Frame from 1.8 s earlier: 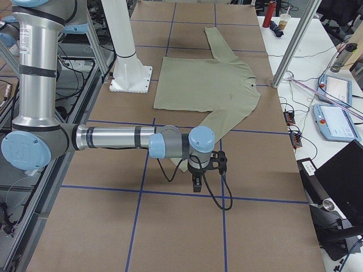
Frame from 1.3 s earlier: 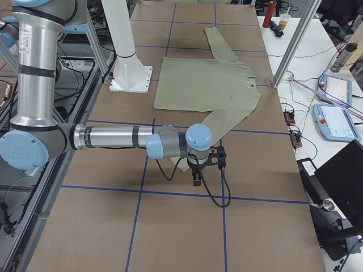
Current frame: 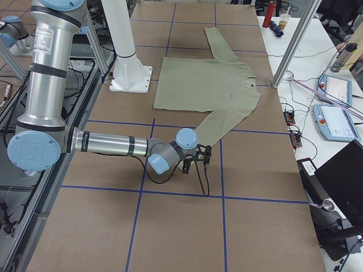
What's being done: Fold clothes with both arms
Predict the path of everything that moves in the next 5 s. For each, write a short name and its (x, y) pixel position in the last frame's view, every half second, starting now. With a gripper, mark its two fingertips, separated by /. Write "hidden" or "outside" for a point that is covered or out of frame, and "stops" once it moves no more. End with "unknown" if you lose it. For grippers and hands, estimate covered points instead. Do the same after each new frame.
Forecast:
robot's right gripper: (190, 154)/(187, 169) (187, 158)/(183, 173) (189, 161)/(186, 174) (189, 162)/(186, 174) (188, 163)/(185, 174) (187, 164)/(185, 173) (185, 169)/(185, 169) (185, 168)/(185, 169) (187, 164)/(184, 175) (187, 165)/(184, 175) (185, 168)/(184, 172)

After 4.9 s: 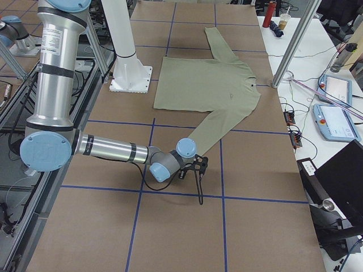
olive green long-sleeved shirt: (209, 91) (209, 91) (209, 90) (209, 88) (209, 86) (209, 84) stops
robot's left gripper: outside outside outside outside outside outside outside outside outside (216, 1)/(214, 4) (216, 11)/(214, 14)
robot's right gripper: (186, 168)/(184, 173) (185, 169)/(185, 169) (187, 155)/(187, 155) (198, 130)/(198, 130) (212, 99)/(212, 99) (214, 64)/(214, 65) (212, 53)/(212, 53) (209, 51)/(209, 51) (209, 51)/(209, 51) (212, 44)/(210, 53) (223, 54)/(220, 65)

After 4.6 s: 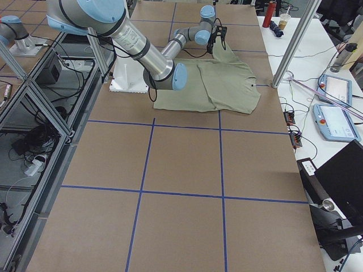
robot's left gripper: (216, 3)/(214, 6) (216, 13)/(214, 16) (215, 19)/(214, 23) (216, 25)/(215, 28) (215, 27)/(214, 30) (214, 27)/(214, 30) (215, 27)/(215, 30) (215, 28)/(214, 30) (214, 29)/(214, 30) (215, 29)/(215, 29) (220, 27)/(220, 27)
robot's right gripper: (214, 44)/(211, 54) (225, 58)/(221, 69) (229, 83)/(224, 95) (229, 94)/(224, 107) (228, 95)/(223, 108) (228, 95)/(223, 108) (229, 95)/(224, 108) (229, 95)/(224, 108) (229, 96)/(224, 108) (228, 96)/(224, 109) (228, 105)/(223, 119)

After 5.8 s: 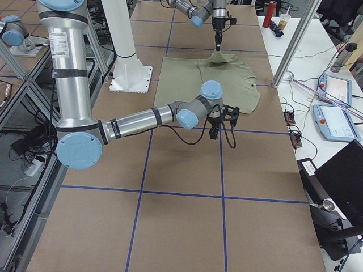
robot's left gripper: (217, 53)/(217, 53) (215, 76)/(215, 76) (209, 91)/(209, 91) (205, 89)/(207, 90) (208, 69)/(209, 71) (212, 51)/(211, 54) (211, 48)/(210, 50) stops
robot's right gripper: (220, 123)/(216, 138) (219, 126)/(214, 142) (218, 127)/(214, 143) (218, 123)/(214, 138) (209, 109)/(203, 122) (188, 96)/(181, 107) (171, 94)/(163, 104) (166, 99)/(157, 107) (162, 102)/(153, 110) (159, 104)/(153, 110) (157, 106)/(154, 109)

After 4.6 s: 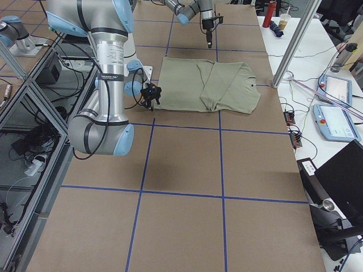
robot's left gripper: (211, 47)/(210, 49) (211, 47)/(210, 49) (207, 48)/(207, 51) (182, 52)/(184, 55) (169, 55)/(171, 60) (165, 56)/(168, 61) (165, 57)/(167, 61) (165, 57)/(167, 61) (165, 59)/(165, 59) (164, 57)/(164, 57) (161, 55)/(161, 55)
robot's right gripper: (159, 104)/(153, 110) (157, 107)/(155, 109) (156, 105)/(156, 105) stops

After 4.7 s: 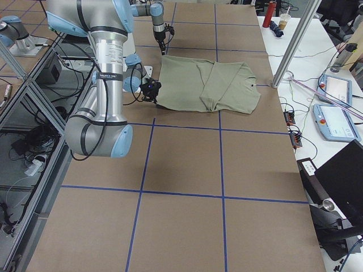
olive green long-sleeved shirt: (206, 85) (207, 85) (208, 85) (209, 85) (215, 85) (221, 85) (223, 85) stops
robot's left gripper: (163, 56)/(163, 56) (158, 54)/(158, 54) (157, 47)/(157, 47) (175, 41)/(175, 41) (200, 42)/(200, 42) (221, 46)/(221, 46) (231, 51)/(231, 51) (233, 51)/(233, 51) (234, 52)/(234, 52) (235, 53)/(235, 53) (234, 52)/(236, 54)
robot's right gripper: (156, 103)/(156, 103) (150, 102)/(150, 102) (153, 97)/(152, 97) (174, 91)/(173, 91) (207, 92)/(207, 93) (232, 98)/(232, 98) (242, 102)/(241, 102) (242, 105)/(242, 106) (241, 110)/(240, 111) stops

